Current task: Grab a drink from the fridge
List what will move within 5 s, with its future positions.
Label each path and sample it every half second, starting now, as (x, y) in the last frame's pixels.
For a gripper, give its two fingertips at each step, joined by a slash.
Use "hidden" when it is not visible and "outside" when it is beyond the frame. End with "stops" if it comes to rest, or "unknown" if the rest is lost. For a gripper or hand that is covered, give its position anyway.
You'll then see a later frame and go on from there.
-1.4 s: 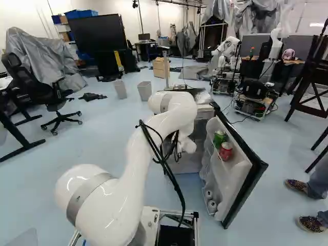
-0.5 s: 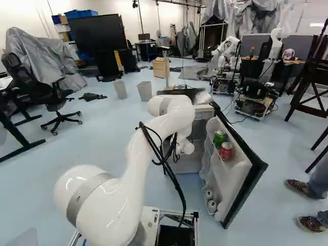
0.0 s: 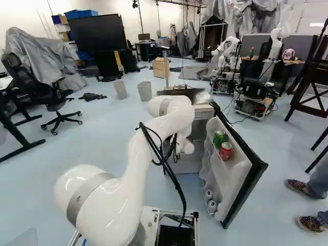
robot's right gripper: (167, 133)/(180, 128) (166, 132)/(179, 128) (165, 132)/(177, 127) (167, 130)/(173, 128) (168, 130)/(172, 128) (166, 130)/(171, 129) (166, 134)/(171, 132) (167, 137)/(172, 136) (171, 141)/(176, 140) (174, 141)/(180, 141) (174, 140)/(180, 141)

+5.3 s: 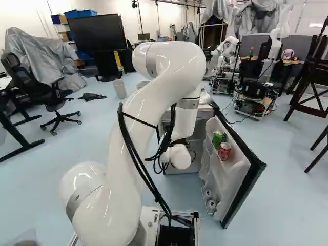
robot's right gripper: (174, 138)/(180, 139) (174, 135)/(180, 136) (174, 133)/(180, 134) (173, 129)/(180, 129) (173, 125)/(181, 125) (173, 121)/(181, 120) (173, 118)/(181, 117) (174, 113)/(181, 112) (174, 108)/(181, 107) (174, 106)/(182, 104) (175, 106)/(183, 104)

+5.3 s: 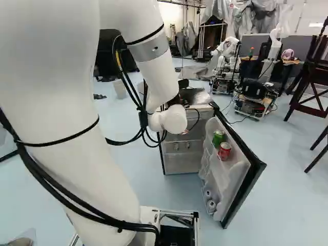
robot's right gripper: (175, 103)/(183, 101) (175, 101)/(183, 99) (175, 99)/(182, 97) (174, 97)/(181, 95) (173, 96)/(179, 94) (173, 96)/(180, 95) (173, 97)/(180, 97) (173, 99)/(180, 98) (170, 99)/(183, 98) (167, 101)/(186, 99) (170, 102)/(191, 101)

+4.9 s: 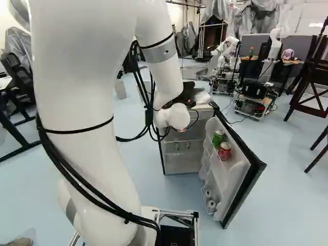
robot's right gripper: (169, 103)/(189, 101) (175, 102)/(197, 101) (187, 105)/(210, 105) (199, 107)/(224, 108) (211, 110)/(237, 114) (223, 115)/(249, 122) (233, 116)/(259, 124) (240, 115)/(265, 126) (245, 121)/(268, 136) (243, 128)/(264, 145) (238, 134)/(260, 152)

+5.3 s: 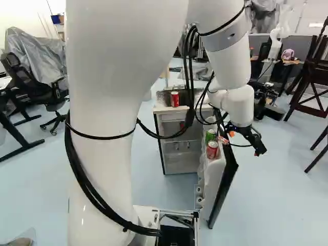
black mini fridge door: (216, 168) (199, 165) (191, 158) (189, 153) (187, 150) (187, 148) stops
robot's right gripper: (234, 137)/(257, 154) (223, 142)/(246, 159) (213, 145)/(238, 159) (205, 147)/(231, 156) (196, 147)/(223, 150) (187, 144)/(212, 142) (178, 140)/(201, 135) (172, 135)/(194, 128) (170, 133)/(191, 125) stops

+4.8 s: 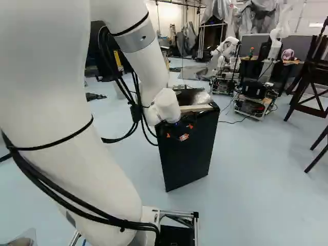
robot's right gripper: (171, 135)/(191, 127) (171, 134)/(191, 126) (171, 132)/(191, 124) (171, 131)/(191, 123) (172, 129)/(190, 121) (172, 127)/(190, 119) (172, 126)/(190, 118) (172, 126)/(190, 118) (172, 128)/(190, 120) (168, 124)/(187, 117) (164, 119)/(184, 113)

